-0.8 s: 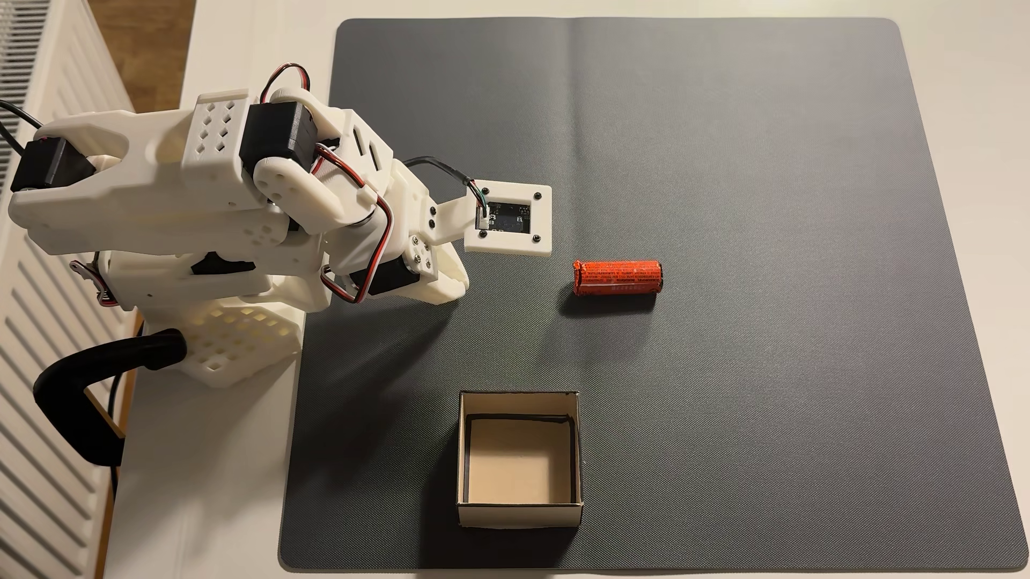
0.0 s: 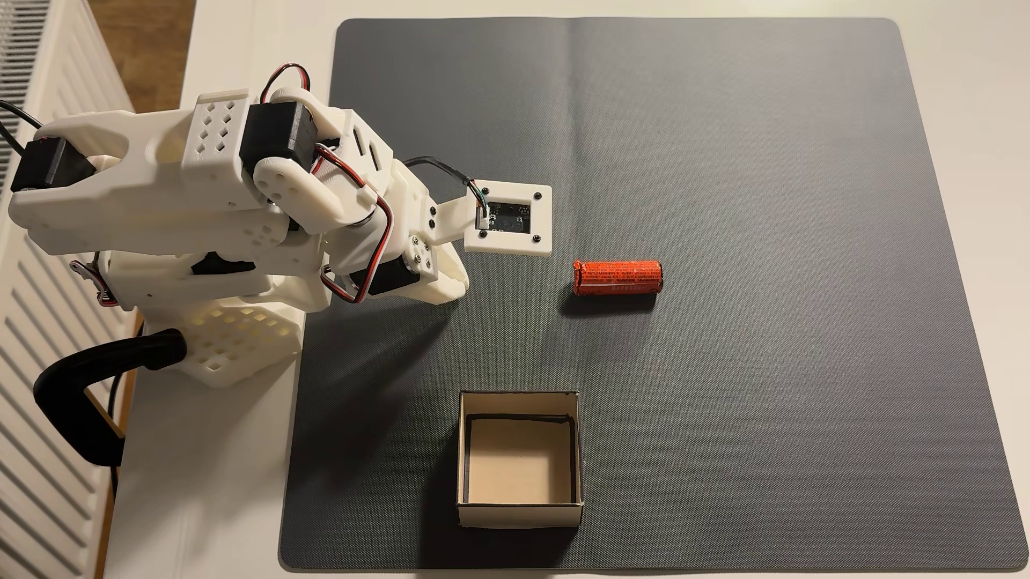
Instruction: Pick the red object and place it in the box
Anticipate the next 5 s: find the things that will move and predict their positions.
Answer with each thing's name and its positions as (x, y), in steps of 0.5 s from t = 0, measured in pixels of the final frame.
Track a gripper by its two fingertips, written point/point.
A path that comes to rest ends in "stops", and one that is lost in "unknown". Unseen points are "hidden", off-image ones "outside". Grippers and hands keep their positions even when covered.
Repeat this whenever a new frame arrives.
red cylinder: (618, 278) (618, 278) (618, 278) (618, 278) (618, 278) (618, 278) (618, 278) (618, 276) (617, 264) (633, 224) (594, 240)
gripper: (483, 305)/(482, 305) (483, 305)/(482, 305) (483, 302)/(483, 302) (503, 247)/(503, 247) (566, 219)/(560, 221) (617, 245)/(553, 257) (634, 260)/(572, 265) (635, 275)/(583, 277) (637, 274)/(618, 275) (662, 242)/(645, 244) (613, 258)/(597, 263)

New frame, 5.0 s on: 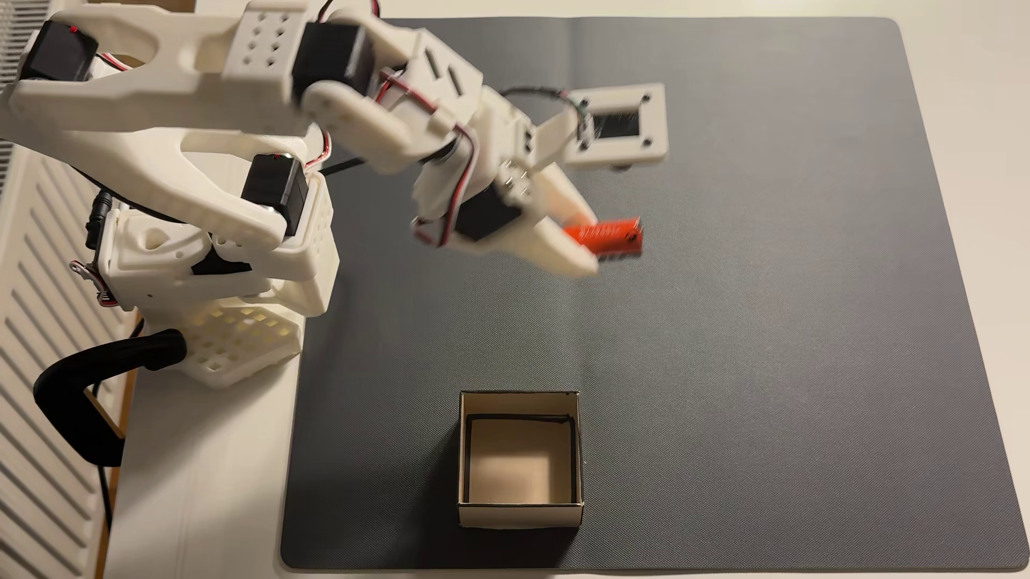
red cylinder: (594, 240) (541, 333) (507, 392) (508, 416) (513, 447) stops
gripper: (613, 258)/(597, 263) (542, 364)/(530, 366) (519, 400)/(509, 402) (525, 408)/(506, 410) (541, 384)/(522, 386) (542, 275)/(542, 275) (532, 274)/(532, 274) (526, 294)/(526, 294) (488, 300)/(488, 300) stops

